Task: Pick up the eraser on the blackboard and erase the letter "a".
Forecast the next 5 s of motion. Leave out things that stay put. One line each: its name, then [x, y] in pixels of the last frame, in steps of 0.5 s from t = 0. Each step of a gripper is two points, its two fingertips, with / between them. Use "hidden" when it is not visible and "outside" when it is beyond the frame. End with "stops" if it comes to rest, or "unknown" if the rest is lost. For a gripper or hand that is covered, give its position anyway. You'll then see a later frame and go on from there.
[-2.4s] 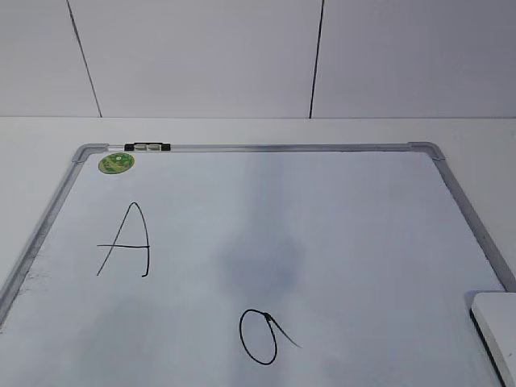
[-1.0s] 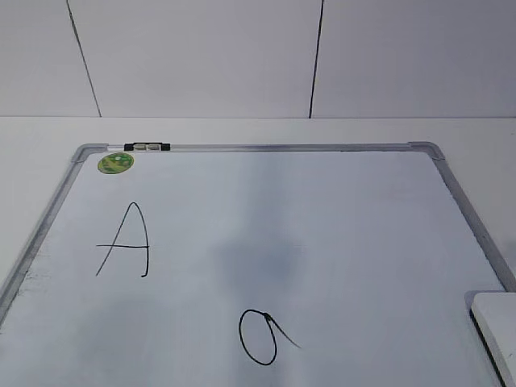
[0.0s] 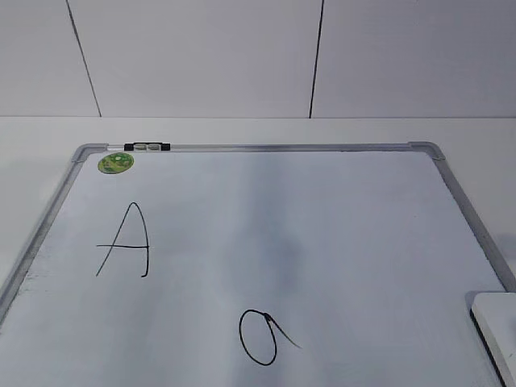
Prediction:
robot's left gripper: outside outside [9, 204]/[40, 208] [29, 220]/[58, 224] [37, 230]/[63, 234] [44, 234]/[63, 236] [55, 236]/[57, 236] stops
robot's right gripper: outside outside outside outside outside outside outside outside outside outside [506, 365]/outside

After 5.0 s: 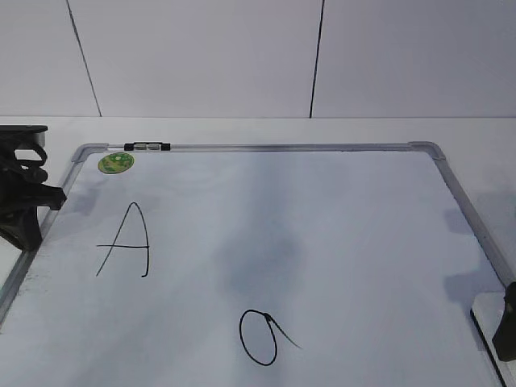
white whiteboard eraser: [511, 347] [511, 347] [511, 347] [511, 347] [511, 346] [513, 339] [504, 328] [447, 306] [376, 297] [339, 307] [297, 321]
robot's right gripper: [507, 363]/outside [500, 369]/outside [498, 372]/outside [497, 377]/outside [501, 374]/outside [505, 362]/outside [503, 360]/outside [424, 308]/[471, 297] [328, 309]/[371, 289] [316, 322]/[357, 301] [268, 338]/[307, 308]

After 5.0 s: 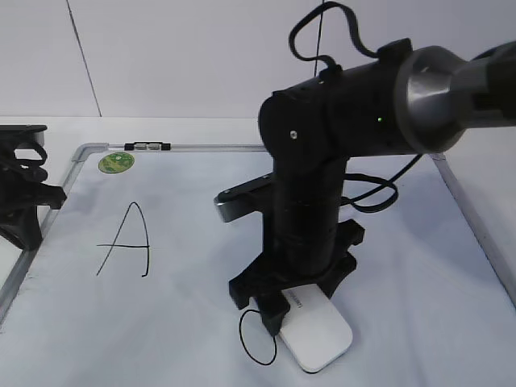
white whiteboard eraser: [305, 316] [267, 333] [293, 302] [291, 297] [249, 334] [260, 326] [302, 285] [350, 242] [411, 233] [469, 223] [464, 217]
robot's right gripper: [274, 334]/[313, 304] outside/[244, 350] [270, 306]/[310, 283] [289, 285]/[328, 266] [198, 382]/[242, 340] [245, 314]/[286, 291] [282, 280]/[322, 264] [325, 243]/[366, 234] [395, 223]/[438, 222] [444, 228]/[488, 225] [439, 220]/[482, 216]

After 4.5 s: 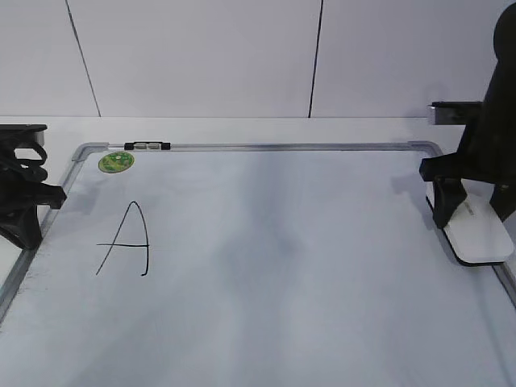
white whiteboard eraser: [469, 223] [464, 217] [461, 215] [458, 217] [458, 219] [457, 224] stops
robot's left gripper: [58, 234]/[60, 234] [58, 234]/[60, 234] [58, 234]/[60, 234] [58, 234]/[60, 234] [58, 234]/[60, 234] [58, 234]/[60, 234] [58, 234]/[60, 234] [57, 234]/[61, 235] [43, 225]/[67, 228] [18, 202]/[42, 205] outside
robot's right gripper: [444, 227]/[488, 224] [440, 220]/[482, 216] [437, 219]/[479, 215] [435, 219]/[476, 215] [435, 220]/[475, 216] [435, 222]/[477, 218] [436, 228]/[483, 224] [433, 173]/[479, 170] [435, 151]/[482, 150] [446, 96]/[498, 102] outside

